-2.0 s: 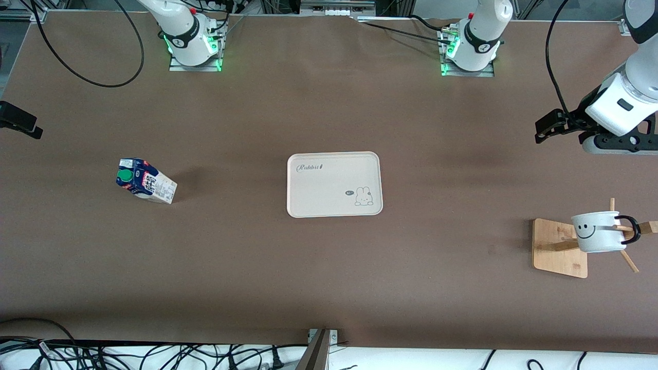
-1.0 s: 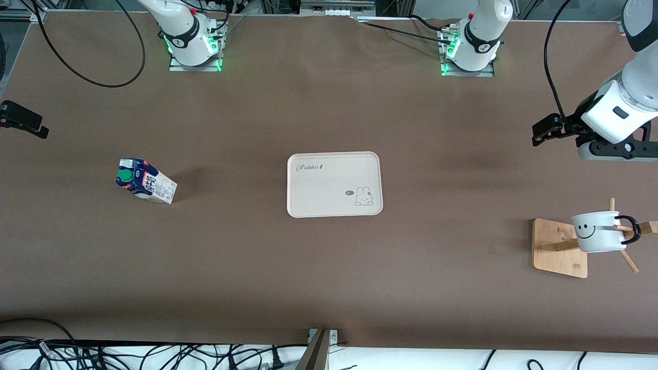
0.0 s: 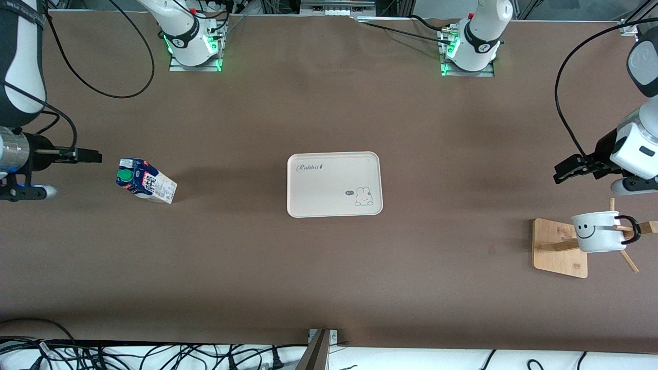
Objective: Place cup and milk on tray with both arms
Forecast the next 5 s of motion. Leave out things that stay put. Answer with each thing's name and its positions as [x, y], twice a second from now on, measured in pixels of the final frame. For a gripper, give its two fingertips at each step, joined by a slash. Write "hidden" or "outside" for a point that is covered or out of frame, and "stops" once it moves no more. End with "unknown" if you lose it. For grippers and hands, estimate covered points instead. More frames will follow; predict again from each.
blue and white milk carton: [147, 182] [147, 182] [147, 182] [147, 182] [148, 181] [149, 181] [149, 181] [149, 181] [149, 179] [150, 176] [194, 169]
white smiley mug: [601, 231] [601, 231] [601, 231] [602, 233] [603, 236] [604, 239] [604, 240] [602, 240] [590, 237] [574, 233] [548, 216]
robot's left gripper: [556, 181]/[592, 177] [559, 191]/[582, 180] [572, 217]/[591, 205] [573, 230]/[589, 217] [577, 232]/[585, 227] [579, 232]/[583, 229] [579, 232]/[581, 231] [578, 232]/[579, 231] [570, 229]/[572, 228] [550, 221]/[552, 221] [523, 198]/[525, 198]
robot's right gripper: [62, 157]/[98, 158] [83, 164]/[116, 164] [104, 164]/[135, 163] [108, 164]/[139, 163] [109, 164]/[139, 163] [108, 165]/[138, 165] [111, 168]/[140, 168] [113, 169]/[142, 168] [127, 169]/[141, 168] [131, 165]/[143, 165] [174, 150]/[188, 148]

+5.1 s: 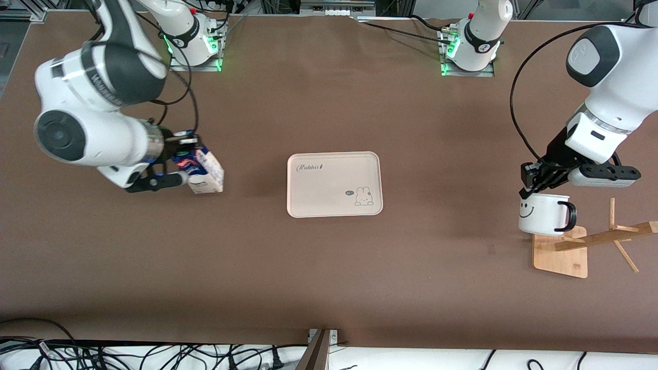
blue and white milk carton: [200, 168] [256, 167] [298, 163] [298, 168] [297, 166] [304, 164] [308, 171] stops
white smiley mug: [545, 214] [543, 208] [545, 200] [533, 178] [505, 143] [487, 137] [467, 149] [452, 153] [432, 160] [391, 168] [367, 165]
robot's left gripper: [522, 196]/[524, 196] [521, 188]/[523, 188] [525, 182]/[528, 182] [518, 154]/[521, 154] [496, 117]/[499, 117] [477, 115]/[480, 115] [459, 137]/[461, 137] [439, 139]/[442, 139] [415, 155]/[417, 154] [375, 164]/[377, 163] [350, 159]/[352, 158]
robot's right gripper: [183, 148]/[197, 146] [243, 143]/[256, 141] [288, 141]/[301, 138] [279, 150]/[292, 147] [284, 145]/[296, 143] [291, 146]/[303, 144] [296, 159]/[308, 157] [288, 162]/[315, 157] [269, 142]/[303, 134] [135, 132]/[176, 131] [60, 150]/[107, 152]

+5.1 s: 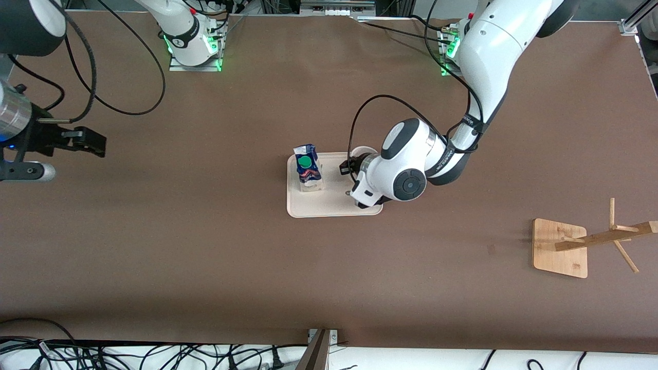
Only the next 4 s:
robot's left gripper: [349, 159]/[352, 159] [351, 161]/[355, 160] [348, 166]/[365, 161] [357, 169]/[386, 162] [418, 157]/[454, 153] [495, 139]/[537, 143] [541, 135]/[584, 139] [541, 126]/[583, 131] [538, 126]/[581, 131]
robot's right gripper: [54, 152]/[102, 153] [14, 150]/[61, 145] [4, 148]/[53, 145] outside/[47, 136] [8, 136]/[54, 133] outside/[39, 143] outside/[39, 144] outside/[47, 144] [2, 145]/[48, 146]

